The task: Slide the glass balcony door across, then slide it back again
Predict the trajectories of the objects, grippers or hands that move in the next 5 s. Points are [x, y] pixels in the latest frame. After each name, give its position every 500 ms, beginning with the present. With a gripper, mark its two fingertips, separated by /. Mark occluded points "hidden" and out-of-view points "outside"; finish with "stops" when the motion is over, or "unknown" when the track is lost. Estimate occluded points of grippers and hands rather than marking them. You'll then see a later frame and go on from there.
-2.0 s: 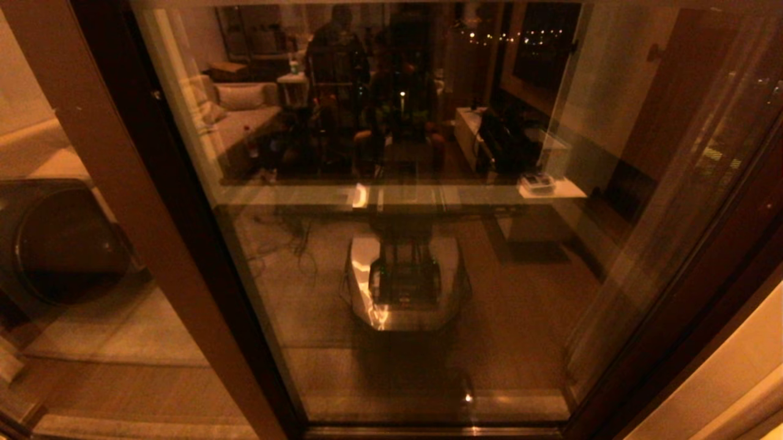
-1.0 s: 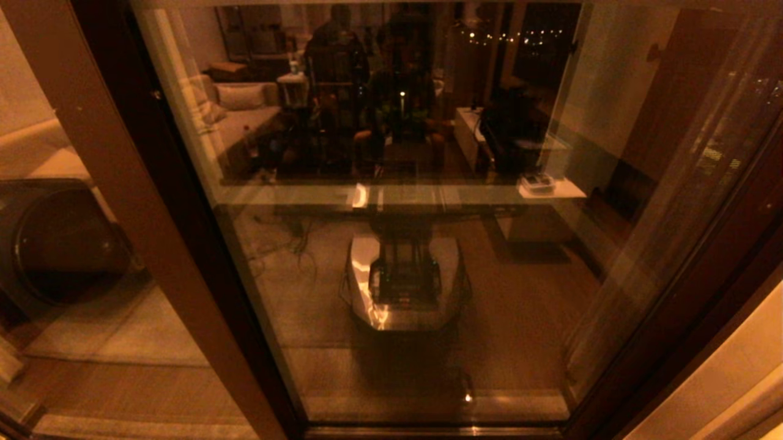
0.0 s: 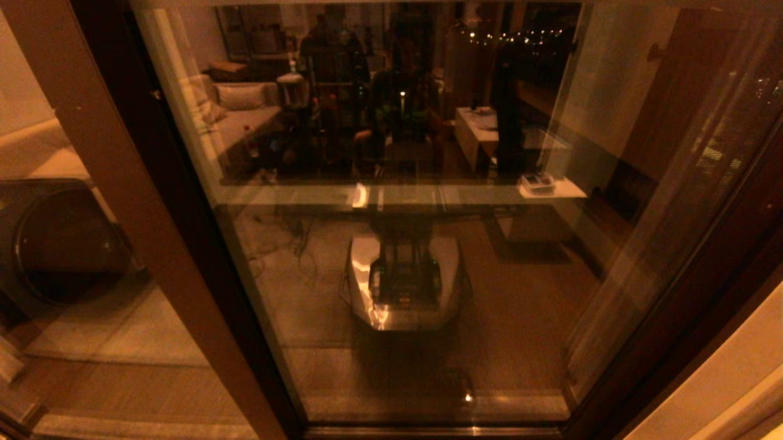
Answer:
robot's right gripper: outside outside outside outside outside outside outside [773, 155]/[774, 155] [756, 146]/[758, 146] [751, 147]/[753, 147] [735, 147]/[737, 148]

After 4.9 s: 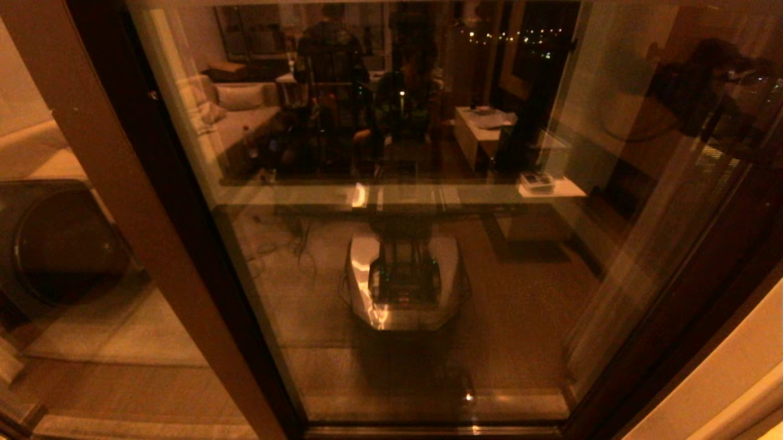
sliding glass door: [456, 202] [452, 202] [449, 202] [449, 202] [448, 202] [448, 202] [446, 202] [445, 202] [442, 202] stops
robot's right gripper: [736, 147]/[738, 148] [730, 147]/[731, 147] [717, 148]/[719, 148] [729, 144]/[731, 144] [759, 139]/[761, 139] [747, 146]/[749, 146] [736, 145]/[738, 145] [729, 144]/[730, 145] [725, 145]/[726, 145] [716, 146]/[718, 147] [709, 144]/[711, 144]

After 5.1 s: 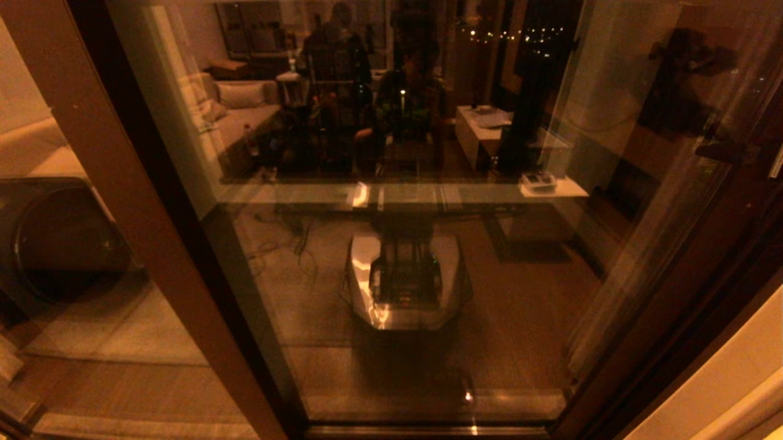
sliding glass door: [438, 202] [438, 202] [438, 202] [438, 202] [438, 202] [437, 202] [434, 202] [426, 202] [410, 202] [392, 202] [373, 202]
robot's right gripper: [711, 143]/[713, 143] outside outside outside [782, 140]/outside [746, 148]/[748, 148] [728, 152]/[731, 152] [719, 151]/[721, 151] [701, 153]/[702, 153] [676, 153]/[678, 153] [656, 151]/[658, 151]

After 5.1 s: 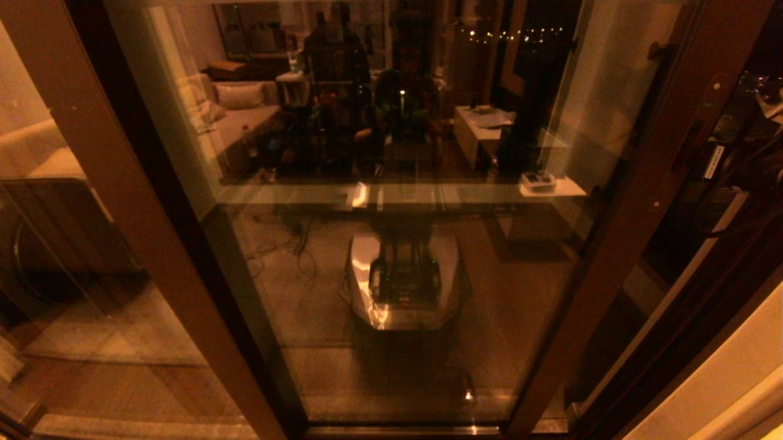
sliding glass door: [371, 202] [361, 202] [344, 202] [326, 202] [308, 202] [294, 202] stops
robot's right gripper: [655, 151]/[656, 152] [638, 156]/[640, 156] [605, 161]/[607, 161] [596, 159]/[598, 160] [590, 130]/[592, 130] [580, 96]/[582, 96] [583, 92]/[585, 92] [641, 79]/[643, 79] [609, 90]/[612, 90] [582, 94]/[584, 94] [563, 93]/[565, 93]

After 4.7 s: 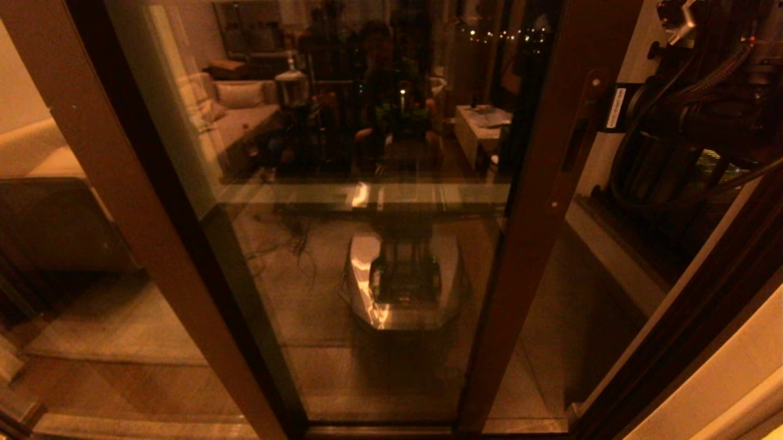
sliding glass door: [292, 202] [285, 202] [278, 202] [267, 202] [252, 202] [238, 202] [230, 202] stops
robot's right gripper: [576, 93]/[579, 93] [559, 93]/[562, 93] [547, 98]/[549, 98] [528, 97]/[530, 97] [501, 101]/[503, 101] [480, 109]/[483, 108] [468, 114]/[470, 114] [524, 125]/[526, 125] outside outside outside

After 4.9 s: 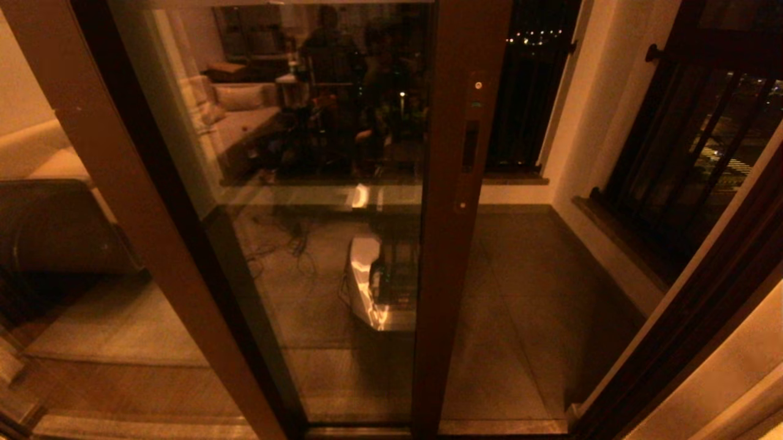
robot's left gripper: outside outside outside outside outside outside outside [52, 197]/[54, 198] [257, 108]/[259, 108] [446, 113]/[449, 113] [532, 117]/[535, 117]

